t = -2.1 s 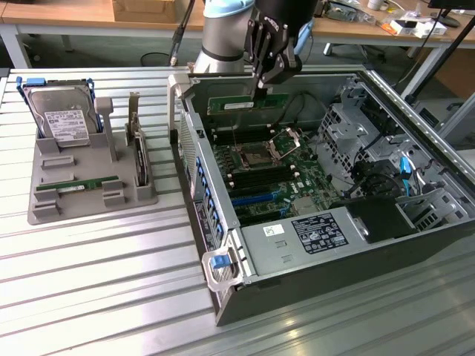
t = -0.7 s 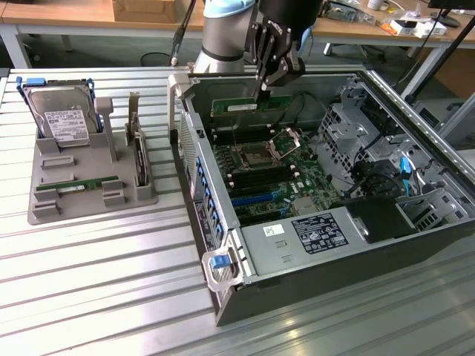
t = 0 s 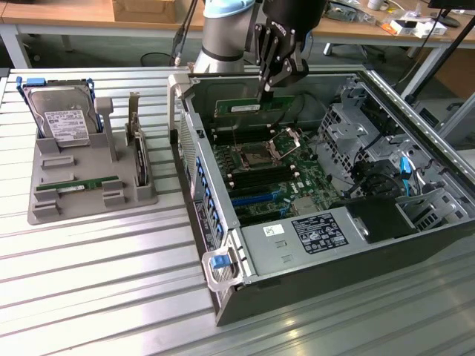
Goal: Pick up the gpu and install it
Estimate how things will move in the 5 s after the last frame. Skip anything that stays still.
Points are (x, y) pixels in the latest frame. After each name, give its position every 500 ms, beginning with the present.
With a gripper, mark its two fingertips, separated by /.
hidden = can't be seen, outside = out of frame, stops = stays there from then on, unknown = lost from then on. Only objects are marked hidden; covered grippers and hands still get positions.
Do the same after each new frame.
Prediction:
green RAM stick: (255, 106) (256, 107) (258, 107) (260, 108) (263, 108) (265, 110) (267, 110) (268, 111) (269, 111) (271, 112) (277, 112)
gripper: (262, 98)/(263, 99) (264, 99)/(264, 99) (266, 99)/(266, 100) (268, 100)/(268, 101) (270, 101)/(271, 102) (273, 102)/(273, 102) (274, 102)/(275, 103) (276, 103)/(276, 104) (277, 103)/(278, 104) (280, 104)/(280, 105) (281, 104)/(282, 105)

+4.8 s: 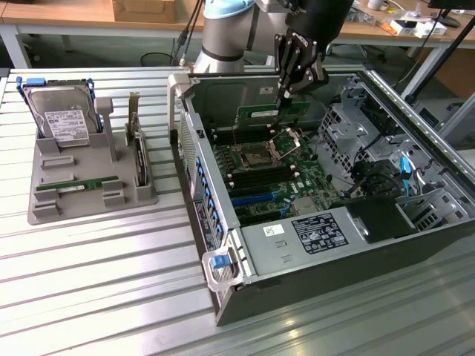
green RAM stick: (272, 112) (285, 113) (286, 113) (287, 113) (289, 113) (291, 113) stops
gripper: (281, 104)/(281, 105) (290, 105)/(290, 105) (294, 105)/(295, 106) (295, 105)/(296, 106) (297, 105)/(298, 106) (299, 106)/(300, 106) stops

